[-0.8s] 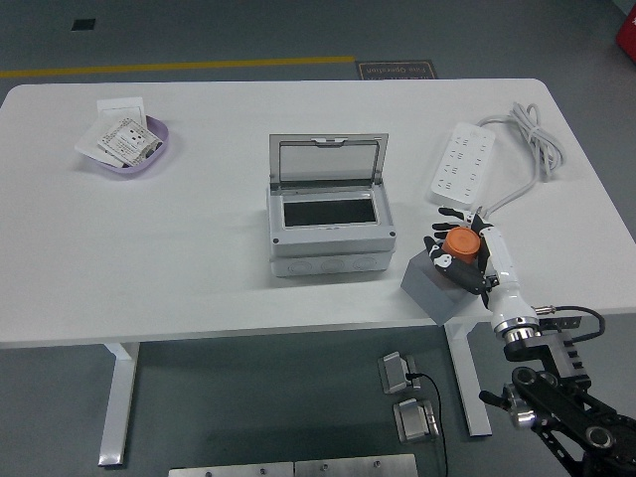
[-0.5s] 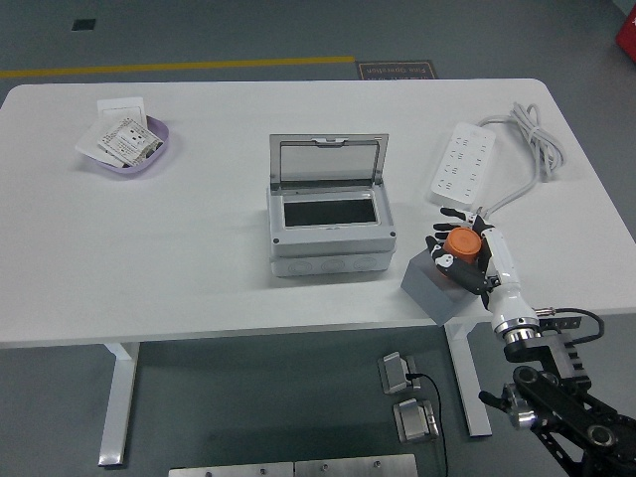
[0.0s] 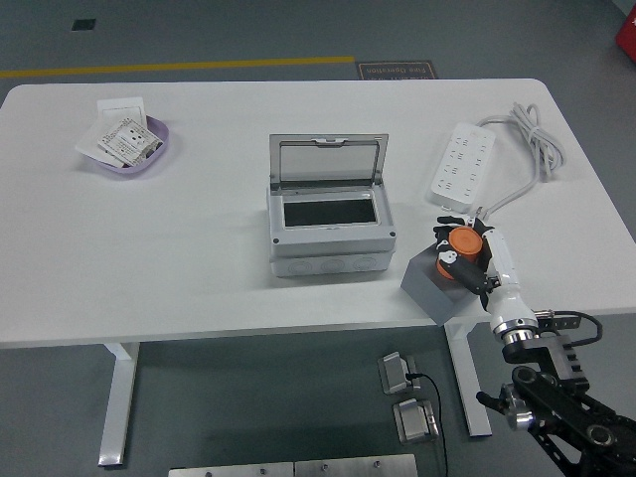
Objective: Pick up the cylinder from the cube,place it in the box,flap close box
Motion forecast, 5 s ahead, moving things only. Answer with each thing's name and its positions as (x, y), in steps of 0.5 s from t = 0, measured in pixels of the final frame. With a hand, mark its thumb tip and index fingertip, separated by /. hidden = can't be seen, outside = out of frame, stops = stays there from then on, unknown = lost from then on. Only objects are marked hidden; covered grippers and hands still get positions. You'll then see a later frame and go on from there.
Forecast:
orange cylinder: (459, 252) (458, 247) (444, 219) (386, 202) (331, 180) (334, 181) (338, 190) (342, 210) (343, 221) stops
white and black robot hand: (441, 245)/(438, 220) (438, 236)/(434, 217) (417, 212)/(411, 199) (358, 207)/(350, 194) (307, 195)/(296, 180) (313, 196)/(300, 182) (313, 203)/(301, 183) (298, 209)/(298, 176) (282, 177)/(300, 142) (278, 124)/(298, 90) (300, 135)/(323, 110)
human hand on the left: outside outside outside (63, 22)/(68, 38) (147, 25)/(149, 40) (245, 73)/(242, 96) (309, 113)/(305, 142) (318, 131)/(317, 164) (316, 134)/(316, 167) outside outside
human hand on the right: outside outside outside outside outside outside (328, 128)/(335, 149) (334, 130)/(343, 163) (332, 131)/(344, 168) (333, 134)/(346, 175) (331, 128)/(346, 173)

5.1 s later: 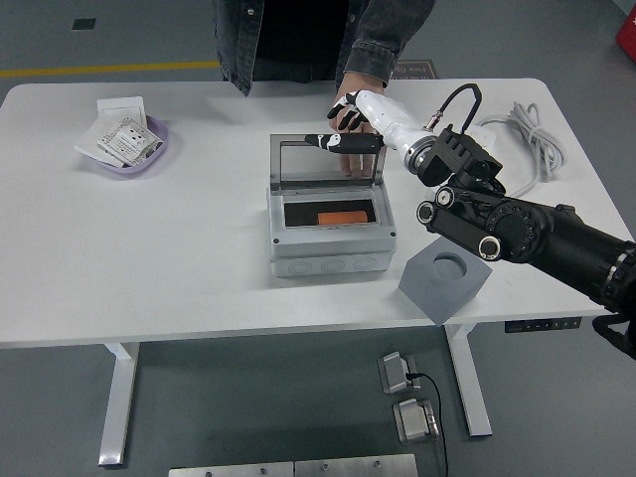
transparent box flap: (328, 161) (327, 168) (328, 192) (331, 206) stops
white and black robot hand: (306, 139)/(329, 116) (300, 169)/(320, 143) (303, 201)/(320, 170) (320, 200)/(338, 170) (375, 147)/(392, 124) (499, 121)/(495, 114) (536, 118)/(536, 108) (545, 119)/(551, 108) (553, 117)/(558, 106) (553, 117)/(559, 107) (558, 118)/(566, 107)
human hand on the left: outside outside outside (135, 4)/(151, 22) (52, 45)/(44, 50) outside outside outside outside outside outside

